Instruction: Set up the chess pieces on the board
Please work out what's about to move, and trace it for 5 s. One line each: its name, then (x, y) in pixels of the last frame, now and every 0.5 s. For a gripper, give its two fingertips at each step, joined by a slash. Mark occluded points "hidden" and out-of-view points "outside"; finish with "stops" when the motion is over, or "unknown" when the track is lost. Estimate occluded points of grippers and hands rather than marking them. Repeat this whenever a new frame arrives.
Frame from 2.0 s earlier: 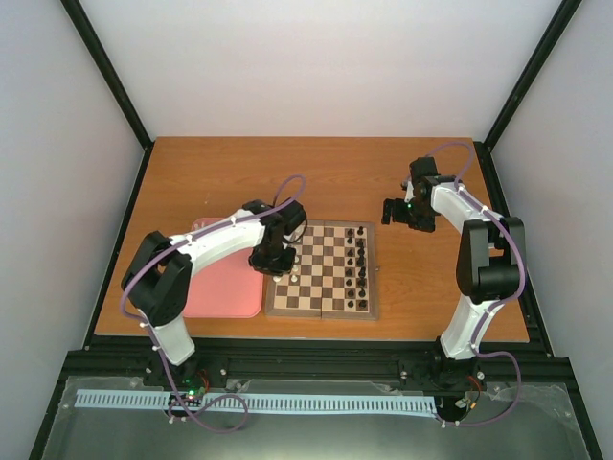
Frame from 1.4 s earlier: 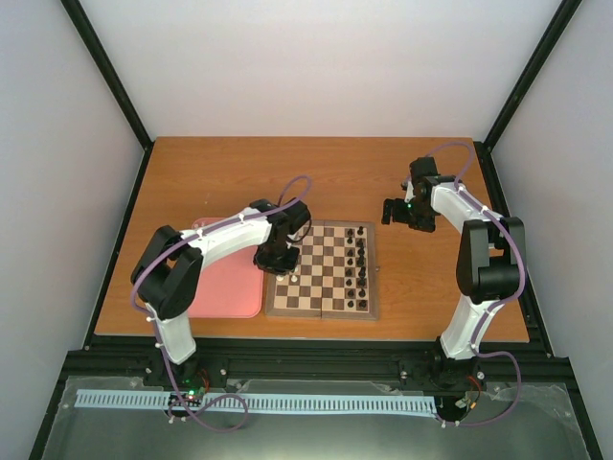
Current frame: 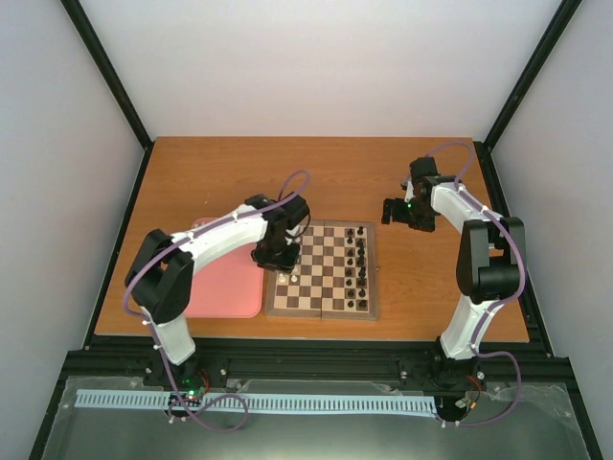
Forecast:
white chess pawn: hidden (202, 243) (202, 243) (202, 243) (202, 243) (202, 243) (202, 243) (203, 242) (203, 234) (254, 250) (290, 275)
robot's left gripper: (276, 270)/(290, 273) (225, 234)/(245, 232) (197, 241)/(214, 236) (194, 248)/(208, 243) (197, 243)/(208, 239) (197, 242)/(203, 240) (198, 242)/(205, 240) (201, 243)/(202, 242) (201, 233)/(202, 232) (268, 253)/(269, 253) (289, 275)/(291, 276)

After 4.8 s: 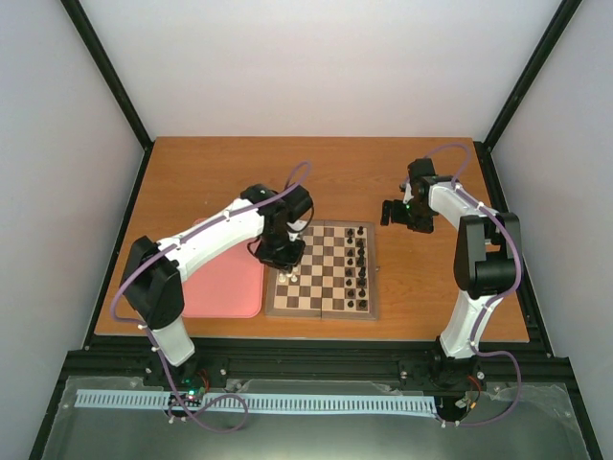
white chess pawn: (288, 273) (292, 279) (292, 285) (292, 287) stops
robot's left gripper: (289, 272)/(290, 272) (287, 280)/(288, 280) (294, 285)/(295, 286) (295, 288)/(296, 289) (294, 289)/(295, 290) (292, 288)/(295, 289) (292, 287)/(298, 290) (291, 288)/(297, 291) (288, 285)/(300, 291) (298, 243)/(314, 249) (197, 223)/(214, 220)

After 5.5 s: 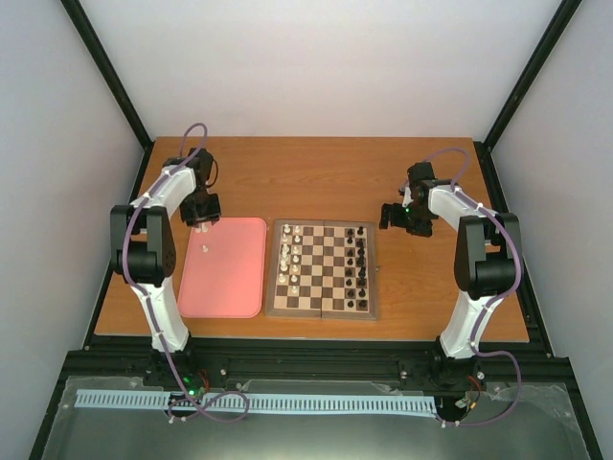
white chess knight: (204, 227) (205, 227) (205, 226) (211, 230) (230, 244) (249, 258) (264, 275) (277, 285) (280, 287) stops
robot's left gripper: (198, 226)/(211, 223) (199, 223)/(212, 221) (199, 227)/(211, 225) (203, 225)/(208, 224) (209, 230)/(210, 230) (248, 251)/(249, 251) (275, 284)/(277, 284) (279, 281)/(281, 282) (282, 285)/(283, 285) stops

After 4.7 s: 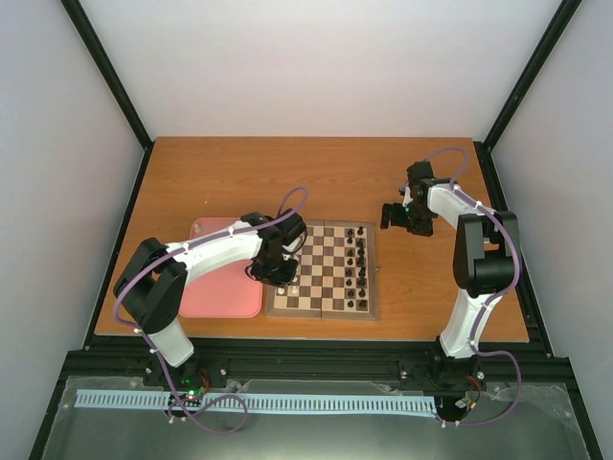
white chess pawn: hidden hidden hidden (205, 248) (205, 248) (205, 248) (205, 248) (215, 248) (252, 263) (287, 286) (290, 293)
robot's left gripper: (281, 286)/(284, 287) (280, 286)/(286, 288) (276, 275)/(289, 279) (219, 235)/(241, 232) (195, 251)/(211, 245) (199, 253)/(210, 249) (201, 249)/(207, 247) (206, 246)/(207, 245) (264, 265)/(266, 265) (290, 286)/(293, 287) (292, 292)/(295, 293)

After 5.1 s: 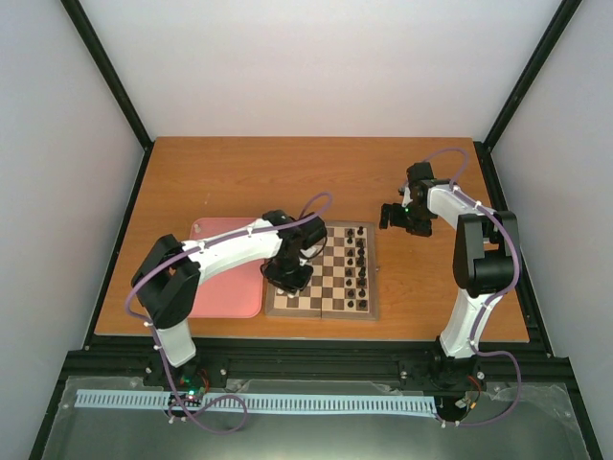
white chess rook: (197, 228) (197, 228) (197, 228) (197, 228) (197, 228) (197, 228) (197, 228) (197, 228) (197, 228) (205, 232) (232, 245)
robot's left gripper: (292, 293)/(295, 294) (292, 298)/(294, 299) (293, 299)/(297, 300) (292, 300)/(296, 302) (290, 299)/(298, 303) (299, 270)/(313, 277) (210, 211)/(230, 207) (187, 231)/(206, 225) (192, 233)/(201, 230) (194, 228)/(200, 226) (197, 228)/(200, 226)

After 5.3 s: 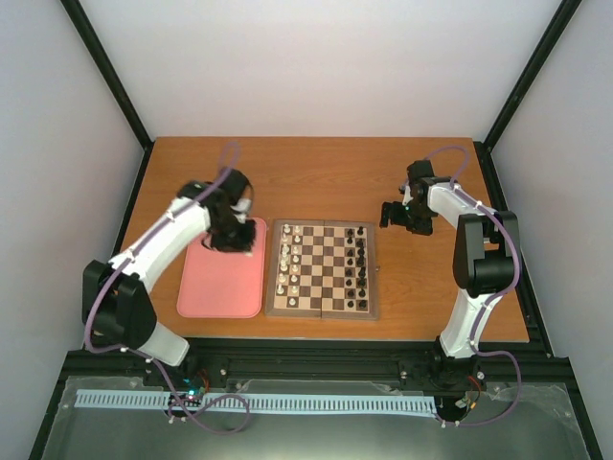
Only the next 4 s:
white chess rook: (249, 253) (263, 279) (269, 294) (276, 301) (280, 301) stops
robot's left gripper: (244, 250)/(248, 250) (276, 290)/(281, 291) (269, 300)/(274, 301) (275, 298)/(279, 299) (277, 299)/(282, 301) (281, 300)/(286, 302) (280, 299)/(286, 300) (276, 297)/(286, 300) (269, 256)/(306, 267)

